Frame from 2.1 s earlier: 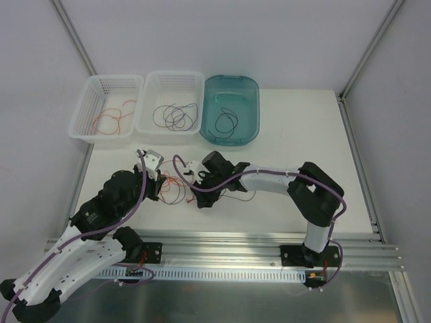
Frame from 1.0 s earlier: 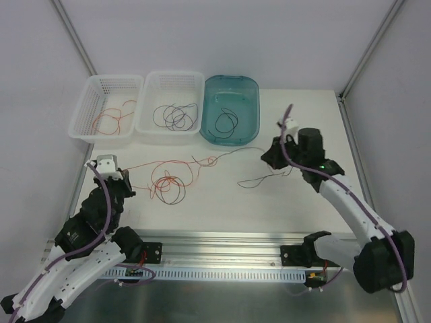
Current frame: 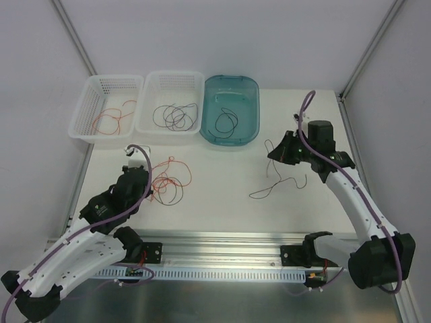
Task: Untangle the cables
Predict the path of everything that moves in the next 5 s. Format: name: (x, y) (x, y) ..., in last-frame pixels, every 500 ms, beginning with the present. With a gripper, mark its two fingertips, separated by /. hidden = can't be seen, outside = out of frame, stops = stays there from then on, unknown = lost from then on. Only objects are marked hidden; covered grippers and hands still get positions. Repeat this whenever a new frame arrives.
thin black cable: (277, 177) (265, 123) (258, 99) (256, 130) (246, 136) (243, 136) (241, 136) (250, 132) (238, 100) (232, 108) (221, 126)
robot's left gripper: (145, 173)/(146, 174) (151, 175)/(152, 175) stops
robot's right gripper: (270, 155)/(270, 155) (262, 84)/(262, 84) (247, 27)/(248, 27) (231, 101)/(239, 103) (265, 107)/(279, 108) (258, 152)/(268, 154) (248, 153)/(248, 153) (251, 127)/(251, 127) (248, 69)/(248, 69) (238, 76)/(239, 77) (237, 111)/(250, 112)

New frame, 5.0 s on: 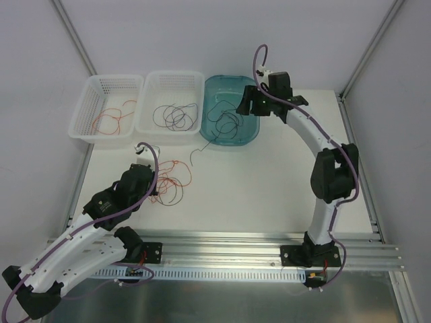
thin black cable: (221, 127) (221, 125) (222, 122) (222, 121) (223, 121) (223, 121) (223, 121) (223, 121) (223, 121) (225, 118) (234, 105)
thin orange cable: (166, 178) (166, 178) (166, 178) (166, 178) (167, 180) (172, 186) (179, 191) stops
robot's left gripper: (153, 175)/(154, 176) (154, 175)/(154, 176) (153, 175)/(154, 176) (156, 176)/(157, 176) (164, 184)/(167, 184) (169, 162)/(193, 168) (188, 143)/(204, 155) (197, 139)/(206, 145) (202, 137)/(203, 137) (205, 133)/(205, 134) (224, 88)/(225, 89)
robot's right gripper: (237, 111)/(250, 112) (220, 150)/(235, 148) (199, 142)/(212, 144) (195, 136)/(205, 138) (199, 148)/(208, 150) (209, 142)/(231, 140) (251, 165)/(274, 158) (265, 168)/(290, 160) (270, 167)/(296, 160) (273, 168)/(299, 161) (274, 169)/(300, 162)

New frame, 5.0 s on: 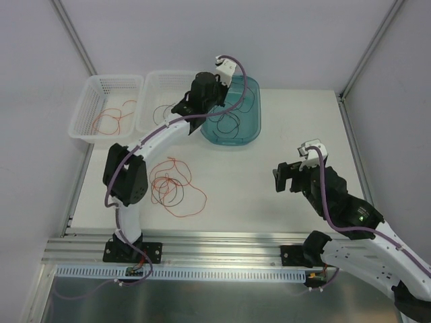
thin orange cable: (179, 191) (179, 191) (179, 191) (179, 191) (179, 191) (187, 179) (190, 154) (181, 140) (184, 146) (166, 149) (150, 134)
thin black cable: (169, 191) (169, 191) (169, 191) (169, 191) (169, 191) (175, 192) (184, 181) (183, 166) (176, 184) (182, 187) (222, 188)
thin orange cable: (170, 181) (170, 181) (170, 181) (170, 181) (170, 181) (174, 182) (181, 174) (182, 166) (173, 185) (180, 188) (219, 190)
robot's left gripper: (225, 88)/(226, 89) (214, 105)/(233, 113) (189, 138)/(212, 142) (193, 183)/(214, 190) (203, 202)/(211, 205) (216, 190)/(217, 191) (168, 100)/(170, 100) (180, 108)/(181, 108) (177, 129)/(178, 129) (176, 128)/(177, 128) (142, 115)/(143, 115)
robot's right gripper: (275, 170)/(300, 163) (275, 173)/(301, 166) (280, 177)/(306, 171) (286, 181)/(313, 178) (283, 181)/(309, 178) (283, 181)/(309, 178) (283, 181)/(309, 178) (245, 189)/(265, 181) (197, 193)/(210, 184) (179, 186)/(181, 185) (230, 184)/(230, 184)

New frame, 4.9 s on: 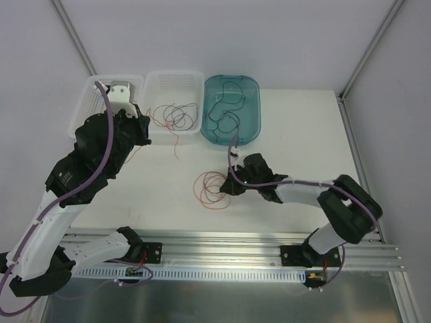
thin orange cable: (153, 133) (127, 141) (140, 123) hidden (119, 104) stops
thin black cable: (215, 188) (270, 186) (271, 186) (271, 186) (271, 186) (271, 186) (266, 187) (239, 191) (232, 193) (235, 194) (236, 195)
thin orange cable: (212, 190) (266, 188) (264, 186) (264, 186) (264, 185) (264, 186) (260, 188) (232, 193) (223, 195) (227, 194) (227, 194)
robot's left gripper: (148, 116)/(149, 116) (137, 113)/(138, 113) (128, 81)/(129, 81) (96, 50)/(97, 50) (96, 83)/(117, 78) (118, 98)/(143, 91) (166, 166)/(188, 166) (169, 182)/(189, 180) (180, 187)/(201, 185) (189, 189)/(210, 188) (197, 188)/(218, 187)
robot's right gripper: (219, 189)/(220, 189) (256, 179)/(261, 178) (249, 185)/(270, 177) (256, 186)/(277, 177) (259, 187)/(281, 177) (269, 182)/(293, 179) (253, 192)/(274, 189) (212, 198)/(231, 190) (222, 198)/(233, 192) (230, 198)/(230, 198) (228, 197)/(228, 197)

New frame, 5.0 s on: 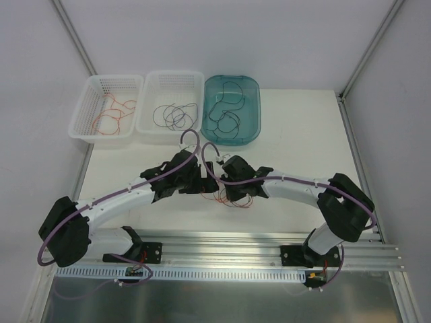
thin black cable: (236, 195) (235, 196) (241, 191) (250, 182) (259, 174) (265, 159) (253, 130) (242, 105) (239, 110) (235, 115) (233, 118)
thin orange cable: (227, 194) (228, 193) (217, 190) (200, 184) (182, 178) (174, 176) stops
robot's left gripper: (198, 188)/(218, 187) (209, 192)/(215, 191) (198, 187)/(198, 187) (161, 178)/(162, 178) (161, 178)/(163, 177) (161, 179)/(180, 175) (140, 158)/(166, 156) (127, 170)/(154, 167) (126, 170)/(153, 168) (129, 170)/(156, 169) (143, 175)/(168, 175)
robot's right gripper: (228, 197)/(228, 197) (226, 198)/(226, 198) (251, 182)/(251, 182) (324, 160)/(324, 160) (311, 160)/(311, 160) (287, 145)/(287, 145) (274, 98)/(274, 98) (249, 65)/(249, 65) (227, 100)/(233, 99) (229, 103)/(247, 101) (265, 138)/(287, 138)

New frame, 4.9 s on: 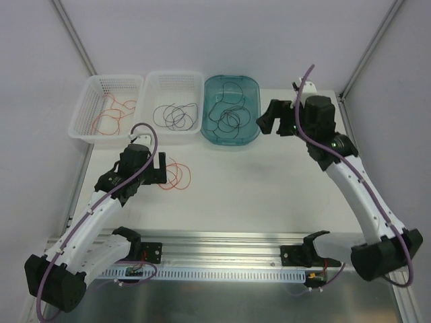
thin orange cable: (174, 176) (174, 176) (174, 176) (173, 181) (173, 180) (161, 154) (132, 130) (123, 128) (116, 125) stops
robot's left gripper: (139, 173)/(164, 173) (160, 174)/(184, 175) (171, 178)/(185, 177) (178, 179)/(182, 179) (176, 178)/(177, 178) (149, 115)/(150, 115) (92, 46)/(93, 46) (100, 90)/(114, 85) (92, 110)/(117, 100) (92, 157)/(112, 143) (92, 155)/(108, 144)
robot's right gripper: (258, 120)/(280, 119) (274, 171)/(296, 172) (278, 180)/(301, 180) (279, 185)/(301, 183) (278, 185)/(301, 183) (277, 185)/(299, 184) (276, 184)/(299, 182) (275, 186)/(297, 184) (273, 187)/(295, 183) (270, 190)/(291, 184) (268, 192)/(289, 185)

